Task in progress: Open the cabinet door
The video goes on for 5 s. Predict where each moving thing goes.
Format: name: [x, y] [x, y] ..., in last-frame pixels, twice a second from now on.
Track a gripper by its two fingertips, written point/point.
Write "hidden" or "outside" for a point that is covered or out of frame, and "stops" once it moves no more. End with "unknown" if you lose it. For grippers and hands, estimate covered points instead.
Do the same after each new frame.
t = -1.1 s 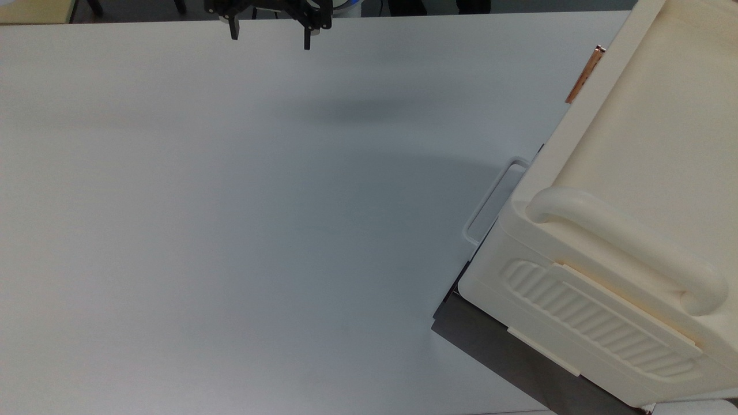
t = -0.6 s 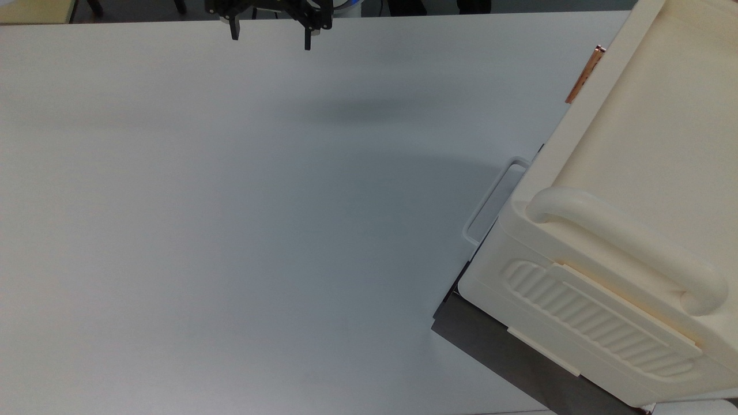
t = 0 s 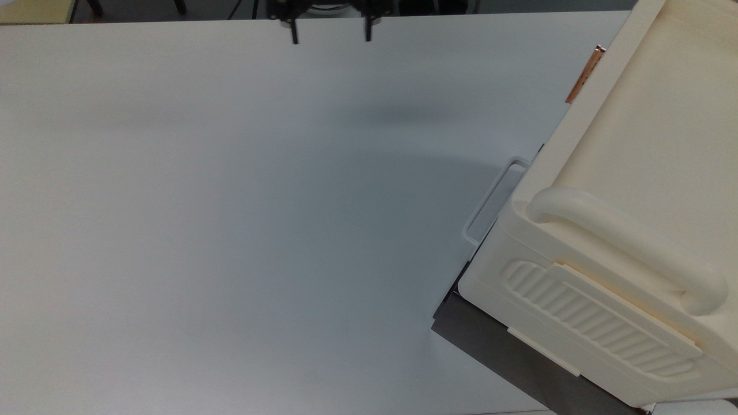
white cabinet door with copper handle: [553, 137] [553, 137] [553, 137] [553, 137] [553, 137] [544, 136] [523, 134] [499, 129] [488, 129] [483, 131] [458, 140]
gripper: [299, 39]/[365, 37] [422, 51]/[488, 27] [513, 70]/[561, 30] [562, 84]/[594, 47] [576, 84]/[593, 65] [586, 74]/[591, 68] [503, 59]/[519, 42] [420, 17]/outside outside outside [461, 54]/[516, 20]

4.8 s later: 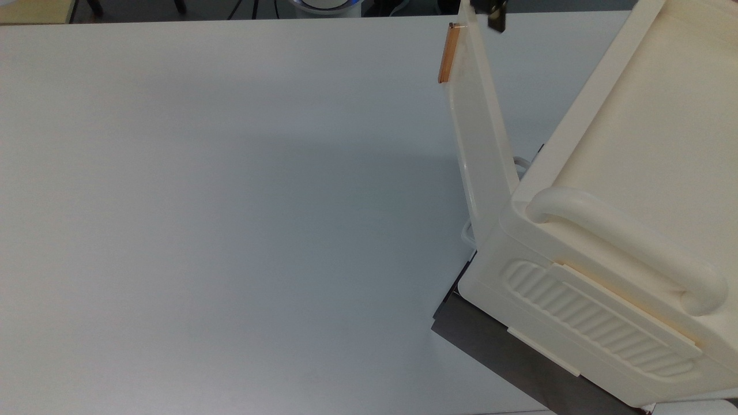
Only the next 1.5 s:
white cabinet door with copper handle: [482, 131] [418, 156] [391, 186] [382, 201]
gripper: [497, 31]/outside [397, 70]/[459, 42] [323, 81]/[392, 66] [272, 66]/[340, 62]

